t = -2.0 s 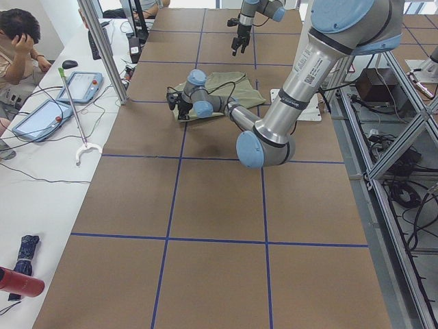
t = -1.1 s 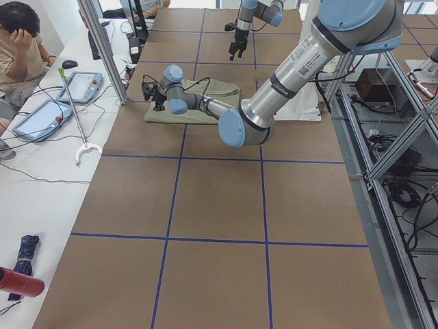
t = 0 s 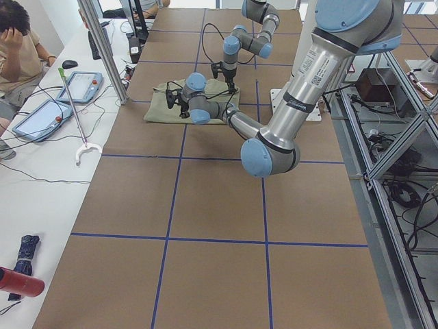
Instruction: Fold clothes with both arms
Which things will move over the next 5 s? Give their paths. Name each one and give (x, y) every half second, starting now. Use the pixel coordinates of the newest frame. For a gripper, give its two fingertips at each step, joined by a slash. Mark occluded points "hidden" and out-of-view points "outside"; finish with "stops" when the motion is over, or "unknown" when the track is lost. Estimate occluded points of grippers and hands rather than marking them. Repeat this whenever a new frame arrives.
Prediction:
robot's right gripper: (230, 93)/(227, 83) (234, 95)/(230, 84) (235, 86)/(230, 76) (240, 74)/(235, 63) (230, 80)/(226, 70) (223, 91)/(220, 82) (221, 91)/(220, 87) (220, 87)/(220, 87) (225, 82)/(224, 82) (223, 82)/(221, 75) (215, 78)/(217, 69)

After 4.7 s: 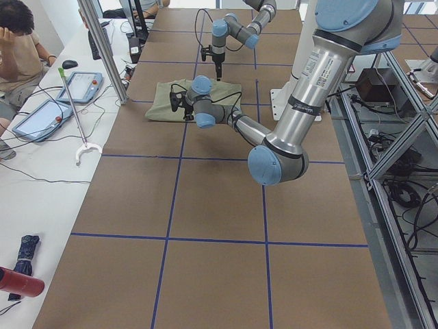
robot's left gripper: (185, 118)/(183, 108) (185, 116)/(184, 105) (185, 116)/(184, 106) (185, 116)/(184, 106) (185, 116)/(184, 105) (185, 116)/(184, 106) (192, 113)/(190, 103) (223, 114)/(219, 105) (233, 119)/(229, 110) (237, 124)/(232, 116) (240, 123)/(236, 117)
robot's right gripper: (219, 81)/(218, 72) (216, 78)/(221, 70) (226, 86)/(234, 81) (231, 88)/(240, 84) (233, 88)/(238, 86) (232, 86)/(233, 86) (233, 83)/(233, 83) stops

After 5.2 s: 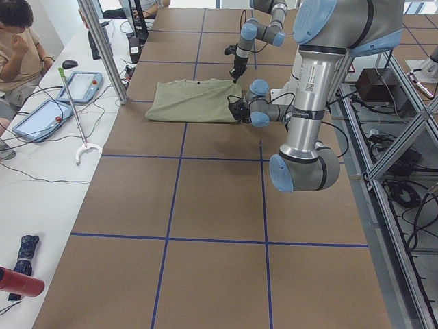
olive green shirt: (196, 101) (196, 101) (205, 100) (216, 100) (213, 101) (208, 102) (203, 103) stops
robot's left gripper: (239, 121)/(238, 119) (240, 114)/(240, 113) (250, 104)/(250, 103) (260, 92)/(260, 92) (237, 84)/(236, 83) (207, 91)/(206, 91) (190, 101)/(190, 101) (163, 115)/(163, 111) (162, 119)/(161, 109) (173, 130)/(175, 120) (175, 158)/(181, 144)
robot's right gripper: (235, 83)/(235, 83) (235, 83)/(236, 83) (246, 81)/(246, 81) (255, 73)/(255, 72) (236, 68)/(236, 68) (214, 72)/(215, 72) (201, 79)/(202, 79) (182, 78)/(187, 76) (177, 69)/(185, 64) (186, 51)/(190, 46) (196, 31)/(199, 26)

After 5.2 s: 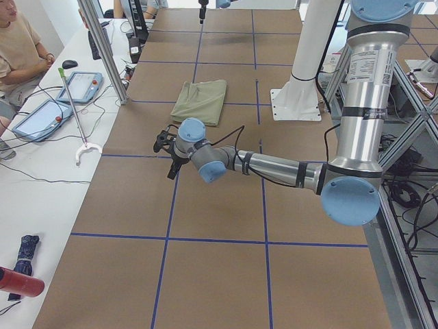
robot's left gripper: (172, 175)/(181, 158) (180, 200)/(190, 181) (185, 205)/(193, 184) (185, 208)/(192, 186) (186, 206)/(192, 184) (188, 209)/(194, 186) (189, 220)/(193, 197) (188, 228)/(192, 204) stops
robot's right gripper: (202, 24)/(204, 20) (215, 18)/(215, 14) (220, 18)/(220, 12) (220, 15)/(220, 10) stops

